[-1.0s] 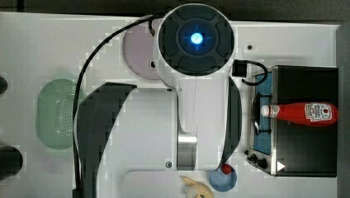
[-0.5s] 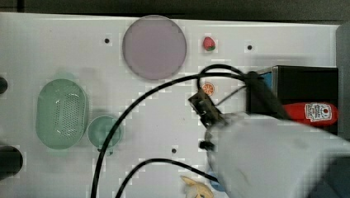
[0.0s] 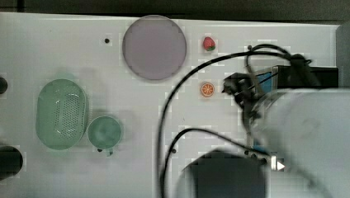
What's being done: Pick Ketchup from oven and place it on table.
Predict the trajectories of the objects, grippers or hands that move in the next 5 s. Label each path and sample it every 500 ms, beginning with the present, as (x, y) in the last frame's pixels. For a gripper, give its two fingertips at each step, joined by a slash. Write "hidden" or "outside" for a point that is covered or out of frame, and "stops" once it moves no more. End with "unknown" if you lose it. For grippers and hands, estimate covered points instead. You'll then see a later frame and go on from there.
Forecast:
red ketchup bottle: hidden hidden (303, 114) (303, 115) (300, 114) (304, 111) (297, 114) (263, 114) (220, 113) (178, 112) (164, 125)
gripper: (254, 129)/(233, 91) (296, 122)/(287, 88) (323, 121)/(321, 89) (323, 132)/(322, 103) (320, 129)/(322, 101) (327, 120)/(328, 100) (317, 126)/(318, 105) (297, 89)/(293, 64) (219, 73)/(206, 50) (190, 88)/(175, 70) (175, 105)/(161, 90)

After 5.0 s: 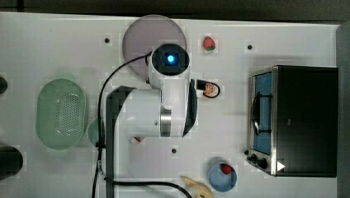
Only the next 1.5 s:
red ketchup bottle: (163, 126) (174, 127) (185, 128) hidden
gripper: (175, 106)/(162, 91) (189, 118)/(177, 104) (190, 121)/(176, 104) (186, 113)/(168, 91)

